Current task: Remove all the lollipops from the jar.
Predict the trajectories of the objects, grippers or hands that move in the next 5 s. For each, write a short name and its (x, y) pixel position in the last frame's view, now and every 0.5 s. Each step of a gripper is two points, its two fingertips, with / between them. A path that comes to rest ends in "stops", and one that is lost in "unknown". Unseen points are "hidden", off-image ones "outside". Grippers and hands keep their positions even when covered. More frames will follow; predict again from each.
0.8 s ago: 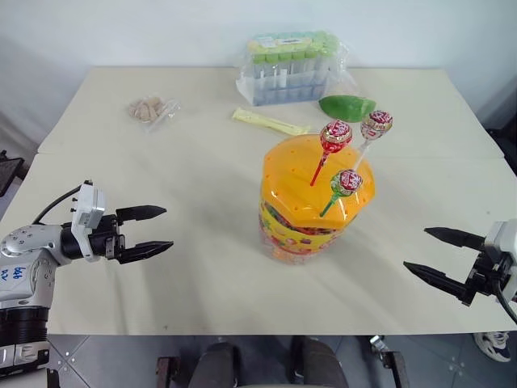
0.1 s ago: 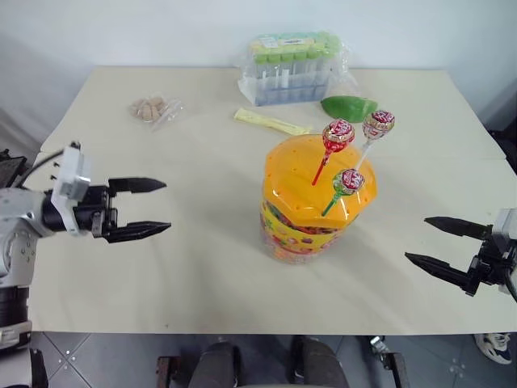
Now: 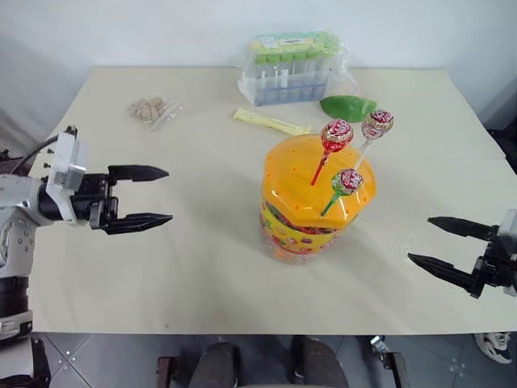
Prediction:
red lollipop: (331, 145) (331, 145) (331, 145) (336, 144) (340, 125) (306, 74) (234, 92) (191, 159) (162, 198) (158, 198) (156, 199)
green lollipop: (343, 188) (344, 186) (343, 185) (345, 184) (343, 183) (339, 180) (340, 180) (341, 181) (342, 181) (338, 181) (335, 180)
left gripper: (170, 174)/(173, 217) (242, 138)/(233, 193) (308, 131)/(291, 188) (333, 143)/(322, 184) (335, 142)/(332, 159) (302, 101)/(302, 107) (230, 114)/(231, 118) (182, 172)/(183, 176) (159, 179)/(169, 194) (182, 140)/(189, 176) (198, 140)/(192, 184)
right gripper: (427, 220)/(407, 255) (430, 214)/(407, 252) (438, 200)/(407, 243) (454, 183)/(415, 227) (468, 175)/(424, 218) (472, 171)/(429, 216) (462, 170)/(424, 216) (445, 167)/(412, 212) (436, 167)/(406, 211) (414, 150)/(387, 194) (375, 132)/(357, 168)

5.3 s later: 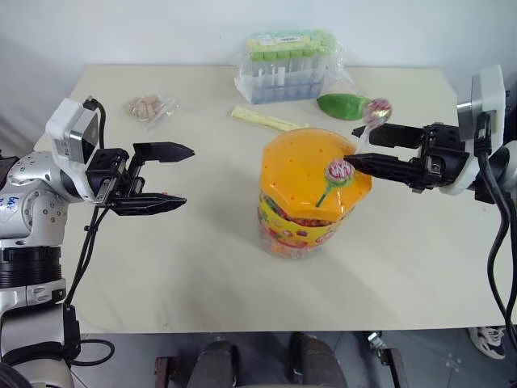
lollipop with white stick: (372, 124) (399, 112) (450, 128) (439, 215) (436, 229) (434, 229) (435, 229) (435, 229) (435, 229) (432, 226) (430, 225)
green lollipop: (336, 179) (352, 175) (355, 176) (353, 175) (353, 175) (354, 176) (359, 168) (368, 148) (423, 101) (438, 142) (408, 190)
left gripper: (195, 154)/(187, 200) (195, 152)/(187, 200) (195, 149)/(187, 196) (191, 153)/(185, 200) (191, 151)/(185, 199) (193, 138)/(188, 184) (195, 135)/(190, 180) (192, 132)/(186, 180) (191, 132)/(182, 182) (193, 145)/(183, 193) (193, 156)/(189, 197)
right gripper: (351, 133)/(343, 158) (375, 138)/(373, 143) (430, 152)/(429, 155) (434, 227)/(427, 229) (453, 213)/(421, 222) (418, 174)/(384, 210) (354, 163)/(332, 206) (340, 148)/(334, 162) (395, 103)/(392, 109) (422, 144)/(420, 147) (422, 188)/(405, 191)

